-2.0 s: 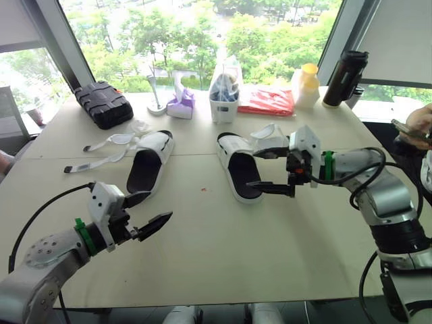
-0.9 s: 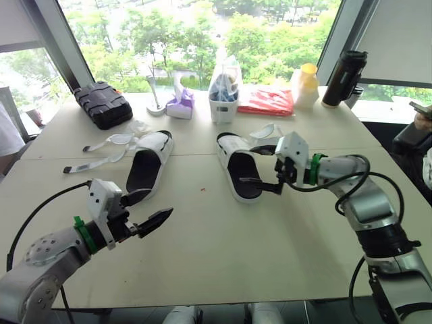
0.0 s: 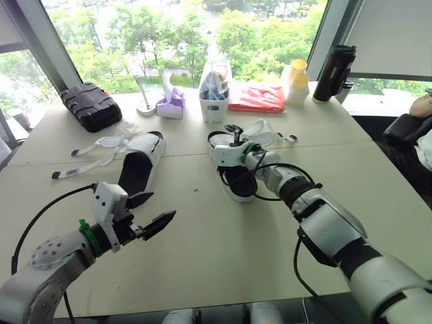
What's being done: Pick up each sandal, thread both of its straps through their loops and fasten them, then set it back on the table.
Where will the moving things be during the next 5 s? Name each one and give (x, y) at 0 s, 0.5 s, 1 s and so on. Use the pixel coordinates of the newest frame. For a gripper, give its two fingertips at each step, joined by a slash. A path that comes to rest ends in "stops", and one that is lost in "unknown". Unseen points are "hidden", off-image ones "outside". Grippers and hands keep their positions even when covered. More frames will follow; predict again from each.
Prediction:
white and black strap sandal: (236, 161) (228, 160) (223, 187) (224, 210) (218, 217) (220, 216) (223, 217) (225, 217) stops
left gripper: (154, 193)/(176, 210) (153, 194)/(176, 211) (152, 188)/(173, 205) (155, 189)/(175, 207) (159, 195)/(179, 215) (167, 208)/(182, 229) (178, 222)/(180, 225) (194, 220)/(196, 223) (205, 219)/(207, 223) stops
right gripper: (225, 126)/(223, 153) (217, 139)/(218, 150) (205, 179)/(207, 184) (204, 210)/(207, 214) (200, 210)/(204, 218) (223, 180)/(225, 208) (247, 165)/(248, 199) (245, 165)/(244, 198) (242, 165)/(237, 192) (225, 166)/(218, 174) (202, 165)/(200, 167)

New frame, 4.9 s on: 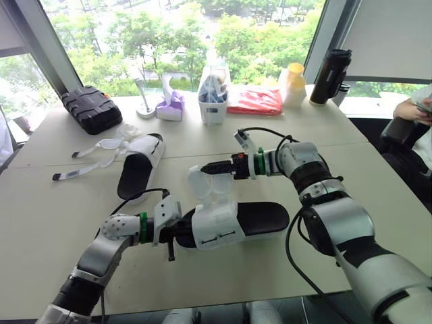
right gripper: (203, 168)/(200, 170) (202, 152)/(200, 153) (204, 149)/(203, 151) (214, 193)/(213, 196) (215, 231)/(216, 233) (214, 244)/(227, 263) (248, 238)/(268, 268) (268, 217)/(271, 256) (253, 234)/(252, 262) (238, 253)/(236, 267) (227, 253)/(226, 256)

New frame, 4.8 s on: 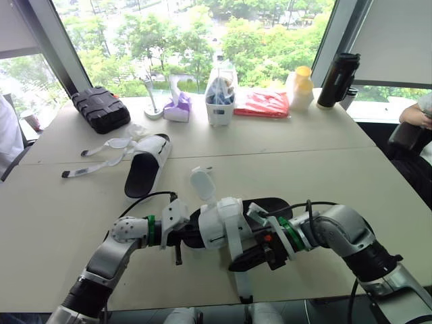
right gripper: (229, 266)/(228, 269) (224, 234)/(223, 236) (218, 202)/(218, 204) (218, 198)/(217, 200) (219, 201)/(218, 203) (220, 206)/(219, 208) (223, 220)/(223, 223) (239, 220)/(240, 231) (255, 216)/(258, 236) (245, 244)/(242, 262) (231, 248)/(229, 255)

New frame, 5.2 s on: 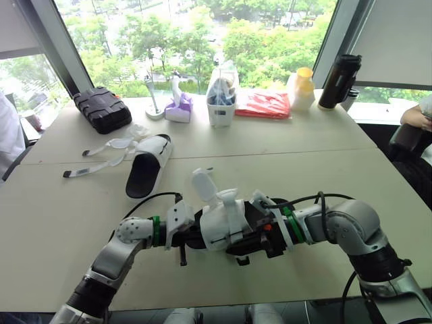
right gripper: (227, 249)/(225, 252) (252, 291)/(251, 294) (257, 283)/(257, 287) (239, 239)/(239, 242) (220, 199)/(220, 202) (216, 186)/(215, 189) (221, 184)/(218, 188) (221, 161)/(214, 170) (207, 176)/(203, 185) (184, 190)/(180, 196) (168, 179)/(166, 181)

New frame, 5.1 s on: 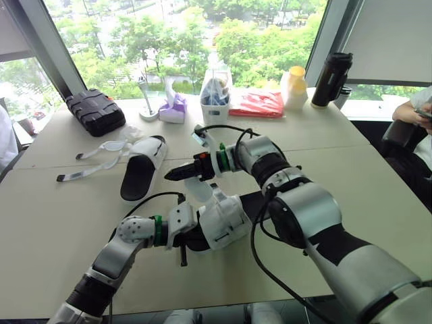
right gripper: (165, 176)/(164, 178) (167, 162)/(166, 163) (176, 161)/(175, 163) (179, 183)/(177, 186) (174, 193)/(170, 198) (164, 186)/(163, 189) (168, 176)/(167, 178) (192, 179)/(192, 181) (196, 202)/(196, 205) (202, 229)/(203, 233) (205, 241)/(218, 268)

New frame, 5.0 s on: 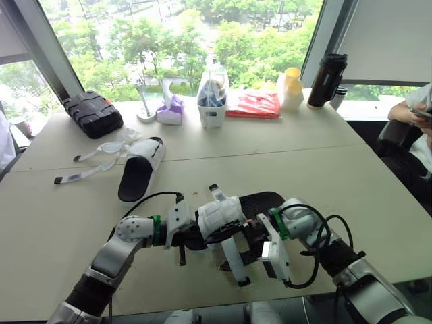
right gripper: (205, 241)/(218, 268) (256, 231)/(273, 263) (263, 244)/(267, 265) (244, 229)/(247, 243) (226, 214)/(227, 222) (210, 204)/(209, 206) (205, 213)/(204, 215) (207, 219)/(206, 221) (213, 213)/(212, 215) (213, 219)/(213, 221) (209, 223)/(208, 226)

